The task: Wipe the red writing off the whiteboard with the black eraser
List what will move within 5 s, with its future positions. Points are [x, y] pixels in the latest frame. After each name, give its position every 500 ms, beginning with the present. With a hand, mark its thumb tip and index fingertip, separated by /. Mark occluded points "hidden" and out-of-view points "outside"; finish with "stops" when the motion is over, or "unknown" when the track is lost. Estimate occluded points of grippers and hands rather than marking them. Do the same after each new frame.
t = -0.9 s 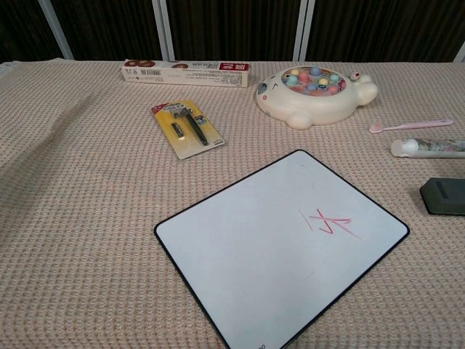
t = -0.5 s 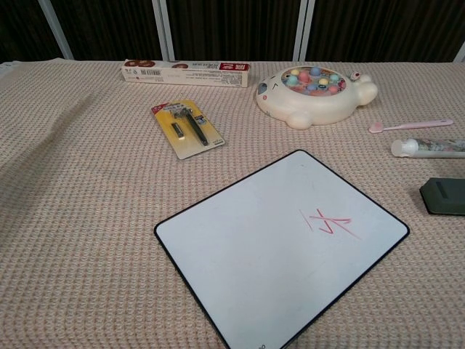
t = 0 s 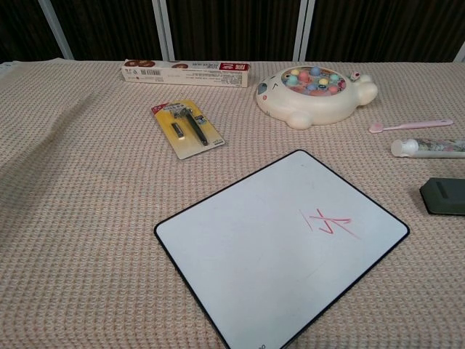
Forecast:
black eraser: [464, 196] [464, 196] [464, 196] [464, 196] [464, 196] [462, 195] [436, 181] [369, 184] [317, 190] [328, 207] [339, 224]
right robot hand: outside outside outside [464, 206]/[456, 162] [464, 207]/[450, 168] [464, 207]/[448, 179] [441, 194]/[421, 167] [375, 197]/[356, 169] [321, 204]/[304, 176] [331, 221]/[313, 191] [344, 241]/[322, 209]

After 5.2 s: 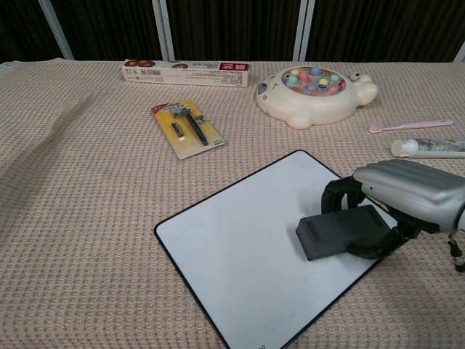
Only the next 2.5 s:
black eraser: [344, 231] [347, 189] [404, 163] [451, 171] [458, 185] [458, 185]
right robot hand: [349, 249]/[326, 216] [349, 203]/[333, 175] [405, 176]/[390, 150] [455, 178]/[433, 148] [464, 171]/[429, 126] outside

